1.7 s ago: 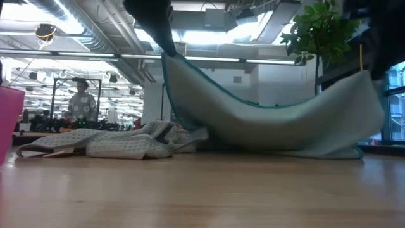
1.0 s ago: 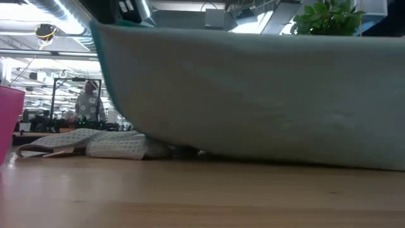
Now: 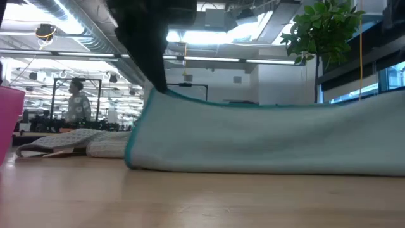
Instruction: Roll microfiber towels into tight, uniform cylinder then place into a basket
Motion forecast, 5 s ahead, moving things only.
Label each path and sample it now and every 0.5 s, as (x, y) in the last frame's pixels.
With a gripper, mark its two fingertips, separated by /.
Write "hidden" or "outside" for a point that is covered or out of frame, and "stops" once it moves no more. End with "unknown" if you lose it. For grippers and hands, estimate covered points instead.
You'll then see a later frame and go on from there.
light teal microfiber towel: (277, 136) (281, 139) (285, 142) (289, 145) (286, 149) (283, 153) (283, 154) (283, 154) (283, 154) (284, 154) (291, 155)
robot's left gripper: (165, 91)/(165, 91) (175, 113)/(175, 113) (181, 109)/(181, 109) (189, 116)/(189, 116) (189, 121)/(189, 121) (188, 122)/(189, 122) (186, 122)/(191, 124) (190, 97)/(192, 98) (186, 91)/(188, 91) stops
robot's right gripper: outside (404, 100)/(403, 100) (388, 112)/(388, 111) (383, 111)/(383, 110) (382, 111)/(381, 110) (382, 112)/(381, 109) (379, 113)/(377, 110) outside/(392, 116) outside outside outside

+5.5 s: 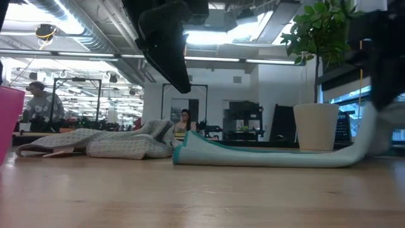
light teal microfiber towel: (292, 149) (270, 139) (254, 136) (253, 137) (252, 141) (250, 146) (249, 151) (246, 152) (244, 150) (241, 149) (235, 150)
robot's right gripper: (376, 107)/(375, 107) (286, 79)/(285, 79) (247, 81)/(247, 81) (236, 88)/(236, 87) (236, 93)/(229, 92) (239, 85)/(223, 82) (285, 135)/(262, 128) (287, 141)/(268, 137) (263, 138)/(247, 133) (217, 129)/(207, 122) (203, 102)/(192, 98)

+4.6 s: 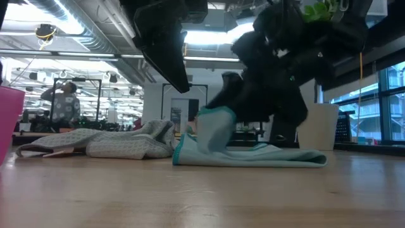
light teal microfiber towel: (240, 148) (234, 150) (234, 150) (235, 150) (230, 148) (235, 150) (240, 152) (244, 154) stops
robot's left gripper: (185, 91)/(187, 91) (184, 91)/(187, 91) (182, 102)/(185, 103) (191, 126)/(194, 126) (194, 121)/(197, 122) (210, 126)/(213, 127) (208, 131)/(212, 132) (208, 134)/(212, 135) (199, 154)/(202, 156) (198, 162)/(200, 164) (191, 164)/(193, 167)
robot's right gripper: (209, 118)/(201, 111) (204, 103)/(193, 99) (260, 130)/(243, 129) (298, 157)/(280, 153) (280, 126)/(268, 120) (273, 136)/(263, 130) (286, 157)/(275, 153) (279, 130)/(271, 127) (252, 122)/(247, 118) (255, 153)/(251, 146) (264, 158)/(259, 153)

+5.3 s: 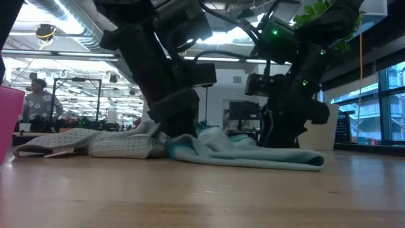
light teal microfiber towel: (242, 151) (235, 147) (227, 150) (226, 150) (241, 149) (246, 149) (248, 150) (249, 150) (254, 151) stops
robot's left gripper: (189, 164)/(191, 167) (192, 155)/(193, 159) (201, 105)/(202, 106) (204, 148)/(206, 150) (197, 151)/(198, 154) (196, 132)/(197, 135) (208, 112)/(209, 113) (211, 142)/(212, 144) (197, 155)/(197, 158) (193, 125)/(192, 127) (194, 124)/(193, 126)
robot's right gripper: (271, 161)/(265, 157) (276, 153)/(271, 150) (276, 131)/(272, 129) (284, 157)/(280, 150) (300, 163)/(292, 159) (288, 138)/(283, 135) (294, 126)/(282, 123) (293, 158)/(284, 151) (293, 159)/(282, 155) (289, 129)/(276, 127) (298, 125)/(280, 126)

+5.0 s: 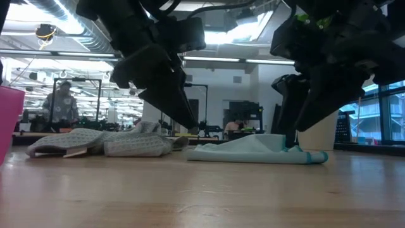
light teal microfiber towel: (257, 151) (257, 151) (257, 151) (257, 151) (258, 151) (258, 151) (263, 152) (263, 149) (256, 145) (254, 143) (247, 142)
robot's left gripper: (194, 124)/(193, 126) (203, 124)/(203, 125) (202, 140)/(199, 145) (197, 161)/(195, 167) (195, 166)/(195, 166) (194, 166)/(194, 166) (193, 168)/(193, 168) (188, 155)/(188, 155) (198, 134)/(198, 134) (195, 132)/(195, 132) (194, 133)/(194, 133)
robot's right gripper: (298, 125)/(280, 126) (298, 125)/(281, 127) (300, 126)/(282, 128) (310, 134)/(291, 134) (321, 147)/(296, 142) (315, 169)/(295, 159) (305, 164)/(303, 164) (325, 160)/(323, 160) (314, 136)/(312, 136) (311, 136)/(310, 137) (289, 132)/(289, 132)

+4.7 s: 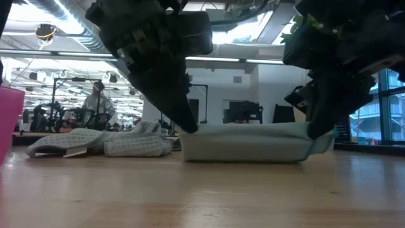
light teal microfiber towel: (254, 142) (243, 142) (236, 145) stops
robot's left gripper: (192, 131)/(192, 131) (193, 133)/(193, 133) (195, 133)/(195, 133) (194, 130)/(194, 130) (184, 139)/(184, 139) (179, 155)/(179, 155) stops
robot's right gripper: (313, 135)/(312, 135) (282, 131)/(281, 131) (273, 144)/(272, 144) (271, 156)/(271, 156) (272, 157)/(272, 157) (272, 157)/(272, 157) (268, 154)/(265, 153) (268, 134)/(265, 132) (281, 133)/(271, 131) (282, 155)/(272, 148) (280, 157)/(275, 153)

